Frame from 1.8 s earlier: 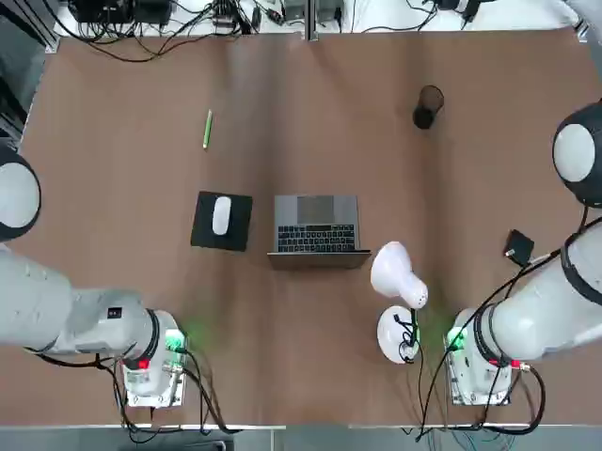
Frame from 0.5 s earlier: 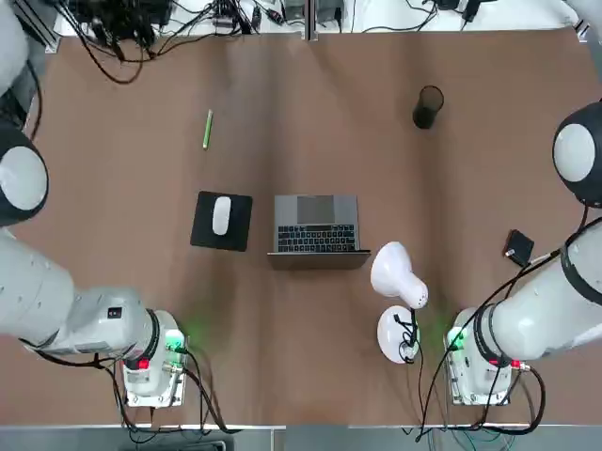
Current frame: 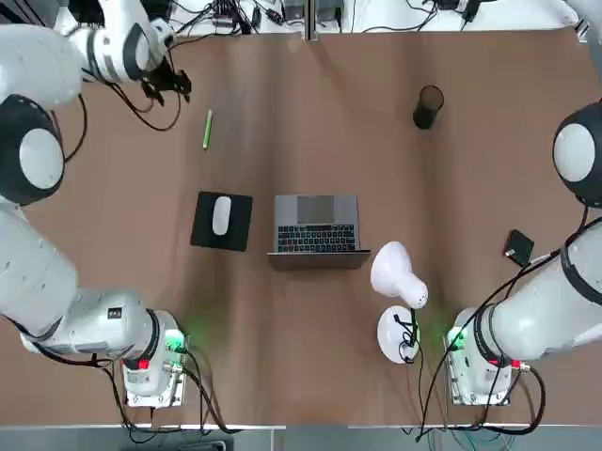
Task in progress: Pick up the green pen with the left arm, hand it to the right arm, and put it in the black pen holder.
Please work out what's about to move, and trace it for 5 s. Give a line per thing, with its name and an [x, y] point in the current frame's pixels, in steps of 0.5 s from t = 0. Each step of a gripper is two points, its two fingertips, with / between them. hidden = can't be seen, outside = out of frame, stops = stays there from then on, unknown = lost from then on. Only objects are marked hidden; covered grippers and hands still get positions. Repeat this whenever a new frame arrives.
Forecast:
green pen: [208, 130] [208, 130] [208, 130] [208, 130] [208, 130] [207, 96] [210, 54] [232, 25] [259, 15] [289, 25] [315, 35]
left gripper: [162, 104]/[188, 101] [185, 135]/[209, 132] [191, 137]/[209, 135] [197, 140]/[209, 138] [203, 142]/[209, 141] [201, 110]/[207, 109] [203, 69]/[208, 67] [221, 39]/[225, 36] [244, 29]/[248, 24] [271, 40]/[275, 34] [294, 49]/[298, 43]

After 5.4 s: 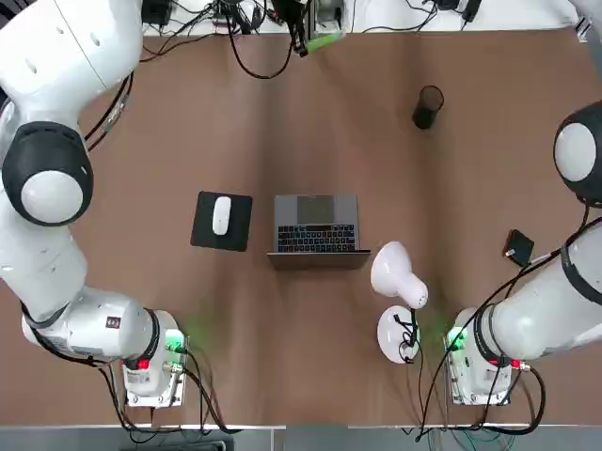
green pen: [321, 41] [323, 35] [329, 17] [335, 21] [340, 24] [345, 20] [346, 15] stops
left gripper: [302, 54]/[305, 48] [305, 49]/[308, 43] [310, 38]/[313, 31] [317, 41]/[319, 34] [323, 43]/[325, 36] [327, 41]/[330, 34] [329, 37]/[332, 30] [330, 36]/[332, 30] [330, 37]/[333, 30] [329, 37]/[333, 30] [324, 36]/[328, 27]
right gripper: outside outside [391, 19]/[395, 1] [370, 21]/[374, 2] [361, 22]/[363, 1] [359, 23]/[360, 1] [358, 24]/[359, 1] [357, 22]/[358, 2] [357, 18]/[358, 4] [357, 16]/[358, 6] [360, 15]/[360, 6]

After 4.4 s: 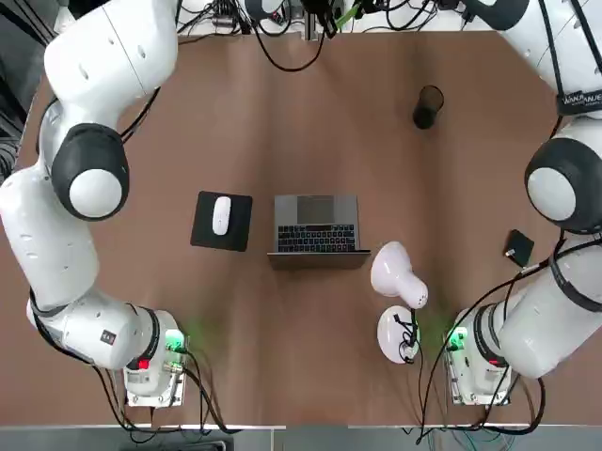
green pen: [347, 15] [350, 15] [353, 14] [371, 15] [411, 19] [427, 33] [432, 44] [440, 48] [438, 64] [435, 76] [433, 87]
left gripper: [330, 38]/[334, 31] [325, 36]/[329, 28] [321, 35]/[325, 25] [318, 34]/[322, 23] outside [163, 25]/[189, 10] [144, 18]/[171, 11] [112, 31]/[144, 29] [107, 44]/[142, 49] [108, 44]/[142, 47] [115, 40]/[149, 41]
right gripper: [357, 16]/[357, 7] [360, 15]/[360, 6] [363, 14]/[363, 5] [380, 12]/[379, 4] [419, 9]/[416, 2] [432, 19]/[430, 12] [432, 30]/[433, 24] [439, 35]/[441, 30] [436, 50]/[441, 48] [433, 62]/[438, 60] [430, 74]/[435, 72]

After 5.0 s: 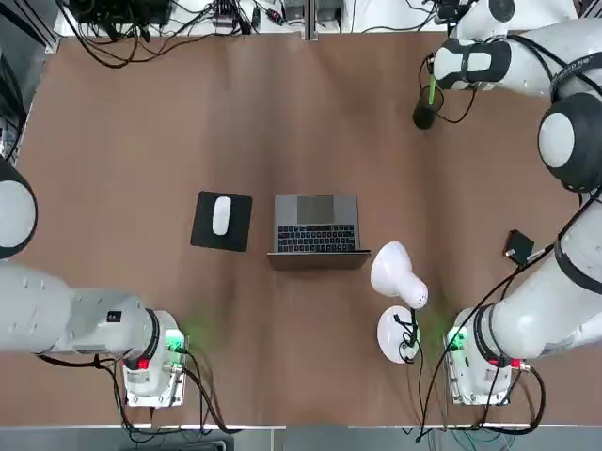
green pen: [433, 87] [432, 95] [431, 104] stops
right gripper: [430, 74]/[435, 72] [428, 61]/[441, 58] [426, 48]/[447, 43] [435, 24]/[464, 23] outside outside outside outside outside outside outside

